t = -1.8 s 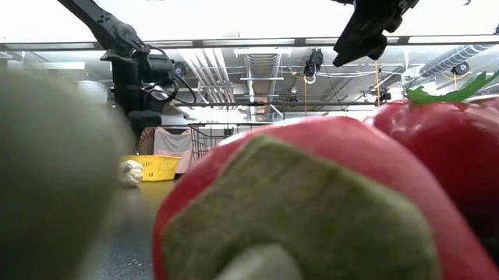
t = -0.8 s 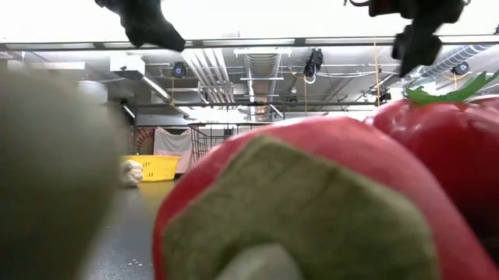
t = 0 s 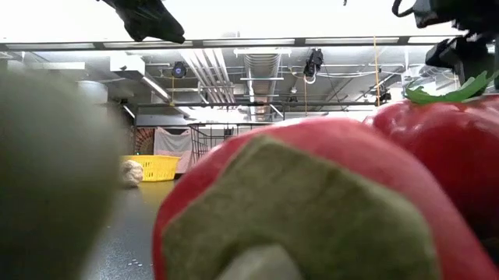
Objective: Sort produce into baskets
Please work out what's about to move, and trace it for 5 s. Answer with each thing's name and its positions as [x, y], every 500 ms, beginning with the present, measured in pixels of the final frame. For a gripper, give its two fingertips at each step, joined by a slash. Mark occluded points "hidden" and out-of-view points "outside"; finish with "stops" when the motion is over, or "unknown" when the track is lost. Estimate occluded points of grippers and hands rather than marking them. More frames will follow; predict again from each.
orange carrot: hidden hidden hidden hidden [388, 83] [357, 68] [360, 90] [361, 117] hidden hidden hidden
left gripper: [184, 33]/[183, 42] [184, 33]/[184, 42] [184, 33]/[184, 42] [185, 31]/[185, 40] [187, 27]/[187, 37] [189, 24]/[188, 34] stops
right gripper: [437, 97]/[468, 107] [438, 120]/[466, 127] [440, 143]/[465, 148] [423, 128]/[441, 133] [395, 89]/[402, 95] [349, 60]/[361, 61] [353, 88]/[367, 86] [359, 116]/[370, 116] [357, 127]/[368, 128] [354, 130]/[364, 132] [351, 134]/[361, 136]

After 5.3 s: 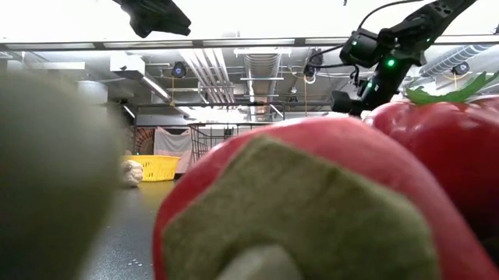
left gripper: [190, 23]/[189, 33] [190, 23]/[189, 33] [190, 23]/[189, 33] [191, 25]/[190, 35] [195, 39]/[194, 49] [199, 43]/[196, 53] [201, 42]/[198, 51] stops
right gripper: [349, 138]/[359, 140] [342, 148]/[352, 150] [337, 147]/[359, 151] [331, 133]/[354, 139] [327, 97]/[339, 109] [344, 91]/[352, 99] [368, 106]/[379, 104] [363, 116]/[385, 118] [362, 136]/[392, 139] [362, 146]/[392, 149] [361, 144]/[387, 148]

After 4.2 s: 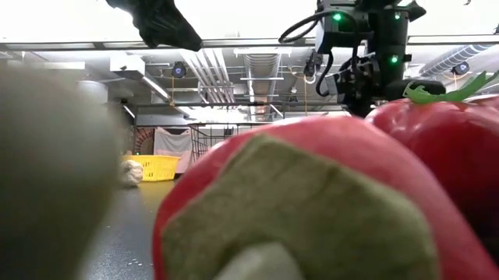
round orange fruit: hidden hidden hidden hidden hidden [288, 92] [283, 79] [274, 64] [264, 65] [269, 99] [273, 123]
left gripper: [202, 41]/[198, 51] [202, 41]/[198, 51] [202, 41]/[199, 51] [205, 37]/[201, 47] [214, 17]/[211, 28] [219, 9]/[215, 20] [219, 14]/[213, 23] [230, 26]/[225, 34] [231, 52]/[228, 58] [199, 67]/[196, 71] [173, 77]/[169, 80]
right gripper: [363, 146]/[395, 149] [362, 145]/[390, 148] [360, 144]/[386, 147] [352, 136]/[373, 139] [317, 101]/[329, 105] [295, 75]/[300, 79] [291, 63]/[296, 65] [282, 53]/[284, 50] [267, 57]/[273, 54] [262, 91]/[281, 93] [262, 123]/[282, 123]

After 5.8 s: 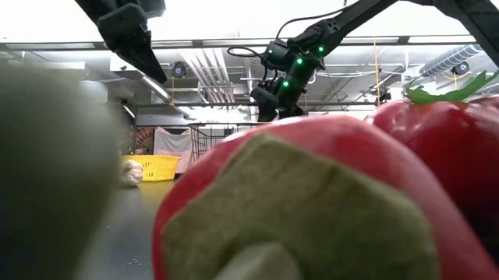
white garlic bulb: [130, 173] [130, 173] [130, 173] [130, 173] [130, 173] [130, 173] [130, 173] [130, 173] [146, 152] [185, 99] [229, 60]
left gripper: [167, 79]/[163, 83] [168, 79]/[164, 82] [167, 79]/[164, 82] [165, 86]/[160, 90] [160, 105]/[152, 108] [155, 124]/[144, 126] [142, 156]/[132, 159] [136, 170]/[127, 175] [150, 148]/[143, 152] [185, 91]/[180, 95] [228, 48]/[221, 57]
right gripper: [260, 135]/[282, 136] [257, 134]/[285, 138] [258, 121]/[279, 126] [265, 102]/[279, 111] [281, 75]/[290, 89] [296, 47]/[300, 67] [300, 44]/[302, 65] [300, 45]/[301, 65] [300, 44]/[301, 64] [303, 44]/[301, 64] [296, 23]/[294, 35]

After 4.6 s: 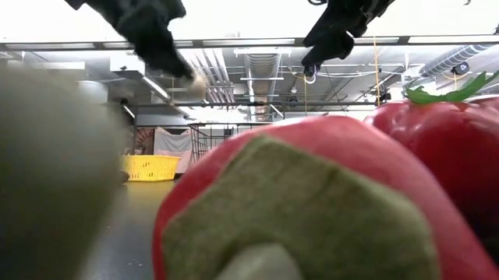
white garlic bulb: [195, 85] [241, 50] [278, 32] [291, 23] [297, 23] [309, 34] hidden hidden hidden hidden hidden
left gripper: [194, 75]/[190, 79] [240, 38]/[233, 49] [276, 16]/[267, 34] [288, 6]/[280, 28] [293, 9]/[284, 31] [273, 36]/[273, 60] [257, 44]/[256, 66] [251, 48]/[250, 68] [251, 48]/[250, 69] [249, 50]/[249, 70] [245, 56]/[248, 75]
right gripper: [303, 44]/[302, 64] [294, 15]/[291, 24] [291, 8]/[290, 15] [294, 13]/[291, 19] [296, 16]/[293, 22] [307, 32]/[304, 37] [349, 103]/[356, 106] [358, 144]/[367, 146] [353, 156]/[366, 157] [347, 148]/[369, 149] [343, 117]/[362, 120]

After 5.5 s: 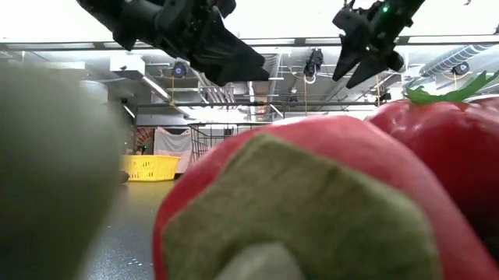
dark purple round produce: hidden hidden hidden hidden [281, 68] [279, 56] [275, 35] [281, 33] hidden hidden hidden
left gripper: [264, 61]/[270, 76] [290, 75]/[301, 92] [289, 128]/[316, 138] [291, 138]/[317, 143] [283, 87]/[297, 92] [273, 48]/[279, 50] [268, 33]/[274, 27] [262, 48]/[269, 44] [253, 59]/[260, 55] [241, 62]/[249, 56] [229, 65]/[237, 56]
right gripper: [334, 79]/[347, 87] [333, 73]/[346, 83] [333, 73]/[346, 84] [333, 71]/[345, 81] [325, 48]/[334, 67] [305, 24]/[312, 56] [279, 8]/[285, 53] [280, 10]/[286, 52] [304, 43]/[314, 73] [340, 93]/[354, 108] [377, 144]/[394, 144]

